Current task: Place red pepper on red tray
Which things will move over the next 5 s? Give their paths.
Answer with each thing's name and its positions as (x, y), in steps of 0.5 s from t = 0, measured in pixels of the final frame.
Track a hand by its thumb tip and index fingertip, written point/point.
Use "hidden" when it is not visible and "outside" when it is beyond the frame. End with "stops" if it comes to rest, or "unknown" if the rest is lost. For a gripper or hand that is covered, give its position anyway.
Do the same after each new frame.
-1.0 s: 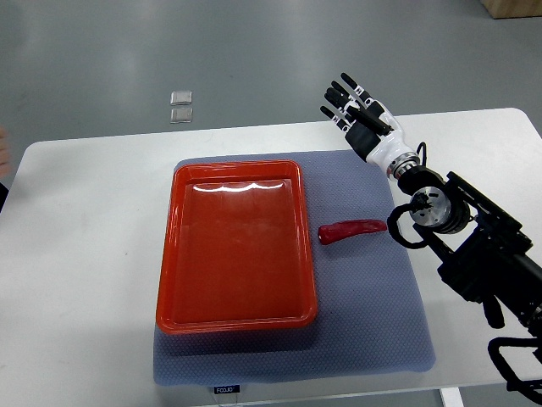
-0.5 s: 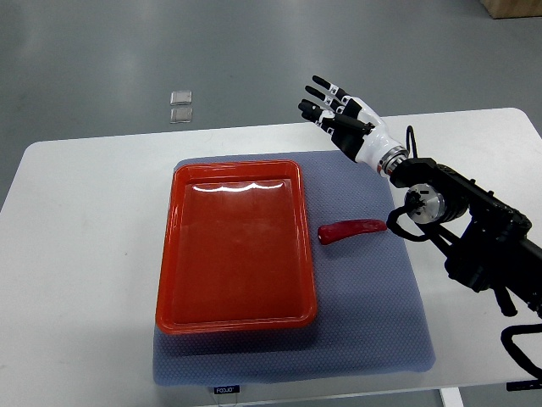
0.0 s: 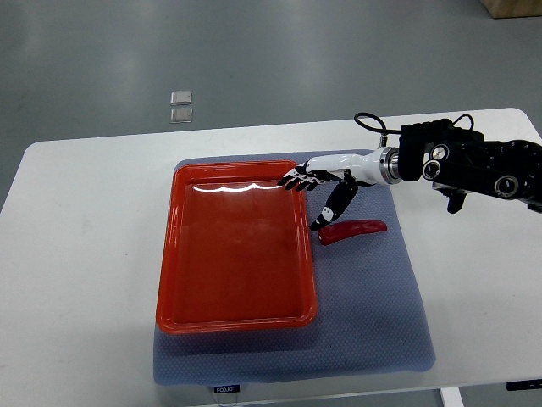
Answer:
red pepper: (351, 230) (351, 230) (351, 230) (352, 231) (340, 221) (309, 191) (282, 181) (261, 205) (257, 220) (259, 227) (259, 230)
black and white robot hand: (314, 227)/(284, 181) (350, 235)/(309, 192) (355, 239)/(316, 200) (355, 241)/(325, 216) (342, 231)/(317, 214) (310, 200)/(284, 183) (281, 191)/(257, 174) (259, 215)/(238, 199) (250, 226)/(227, 204) (241, 226)/(211, 186) (286, 185)/(265, 143)

